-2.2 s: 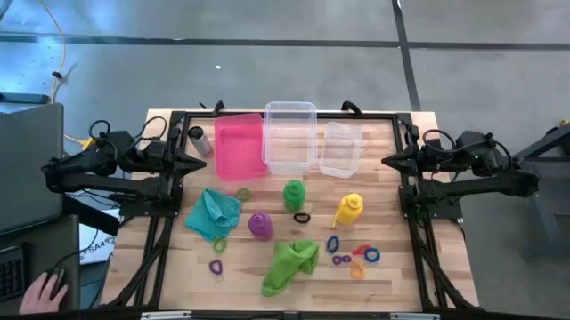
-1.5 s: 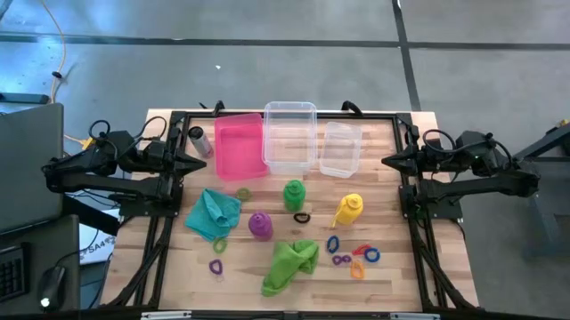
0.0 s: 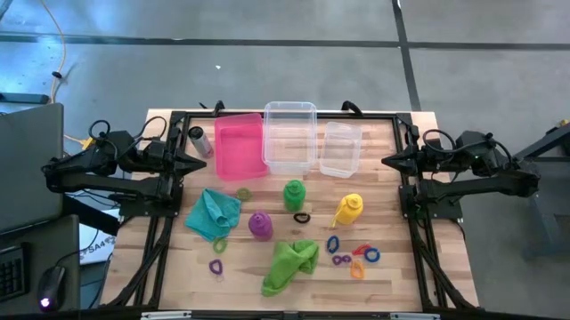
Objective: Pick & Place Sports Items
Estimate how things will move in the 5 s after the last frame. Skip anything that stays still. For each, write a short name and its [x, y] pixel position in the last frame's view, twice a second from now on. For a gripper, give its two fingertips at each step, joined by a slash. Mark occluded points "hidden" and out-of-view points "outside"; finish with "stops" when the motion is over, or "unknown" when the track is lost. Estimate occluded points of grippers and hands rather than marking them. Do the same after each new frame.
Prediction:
robot's left gripper: [212, 166]/[212, 166] [212, 166]/[212, 166] [209, 161]/[209, 161] [208, 158]/[208, 159] [206, 156]/[206, 156] [209, 149]/[209, 149] [225, 147]/[225, 157] [238, 160]/[238, 175] [253, 182]/[251, 197] [253, 200]/[249, 217] [258, 202]/[254, 226]

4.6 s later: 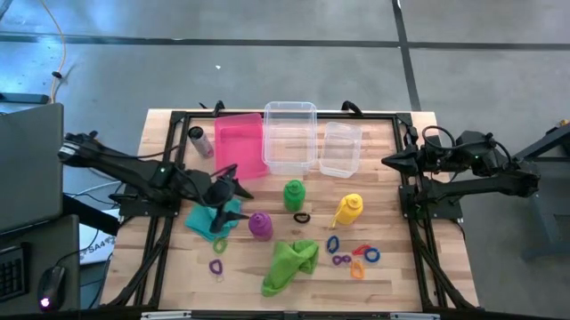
purple bottle: [261, 226] [261, 226] [261, 226] [261, 226] [261, 226] [262, 226] [263, 222] [260, 182] [266, 143] [282, 131] [289, 140]
robot's left gripper: [255, 199]/[251, 218] [259, 205]/[253, 229] [261, 208]/[256, 232] [264, 210]/[259, 233] [267, 212]/[263, 235] [268, 216]/[265, 231] [268, 212]/[265, 226] [254, 175]/[253, 189] [260, 124]/[262, 138] [290, 111]/[292, 123] [298, 125]/[300, 136]

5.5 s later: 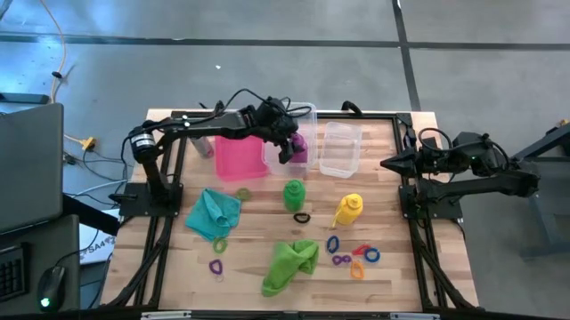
robot's left gripper: [302, 141]/[304, 150] [300, 141]/[302, 153] [301, 143]/[303, 158] [300, 134]/[301, 150] [284, 139]/[283, 157] [292, 165]/[288, 184] [297, 172]/[295, 189] [301, 170]/[300, 188] [300, 171]/[300, 188] [300, 174]/[297, 198] [300, 180]/[298, 203]

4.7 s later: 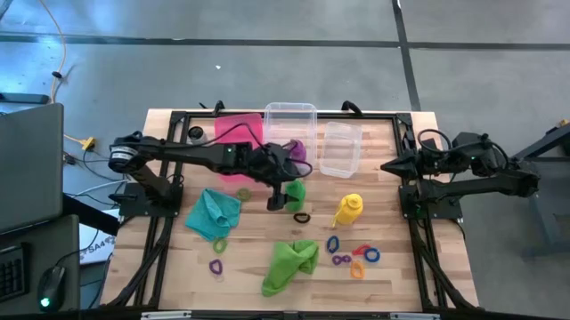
green bottle: [294, 196] [294, 196] [294, 196] [293, 194] [291, 188] [289, 181] [277, 151] [269, 128] [276, 125] [278, 137] [281, 146]
robot's left gripper: [301, 177]/[298, 200] [300, 179]/[299, 202] [299, 178]/[298, 199] [298, 182]/[297, 195] [297, 181]/[298, 194] [287, 165]/[287, 179] [271, 136]/[274, 151] [261, 112]/[267, 124] [273, 111]/[279, 123] [279, 123]/[284, 134] [281, 132]/[286, 142]

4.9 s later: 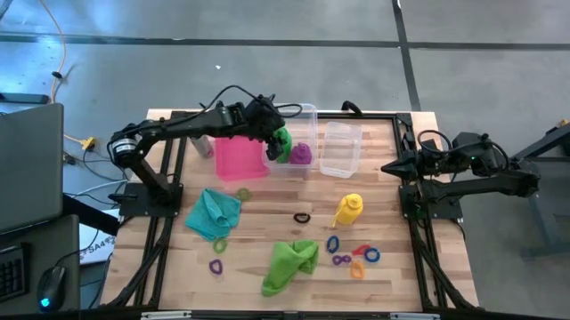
robot's left gripper: [281, 131]/[286, 142] [281, 134]/[286, 144] [278, 130]/[285, 144] [277, 127]/[284, 143] [273, 134]/[276, 153] [275, 163]/[272, 184] [276, 190]/[270, 213] [286, 207]/[279, 230] [292, 208]/[286, 232] [298, 215]/[294, 238] [297, 235]/[292, 257]

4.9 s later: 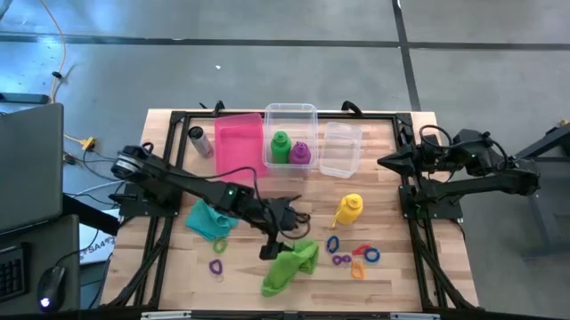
green cloth: [289, 265] [289, 265] [289, 265] [292, 265] [294, 264] [295, 257] [276, 223] [263, 171] [248, 134] [238, 131] [239, 139]
robot's left gripper: [297, 230]/[293, 252] [299, 244]/[295, 265] [300, 244]/[297, 264] [299, 245]/[297, 263] [297, 257]/[297, 258] [296, 254]/[296, 254] [272, 218]/[272, 218] [260, 166]/[260, 166] [248, 126]/[248, 126] [241, 115]/[241, 115] [242, 128]/[242, 128]

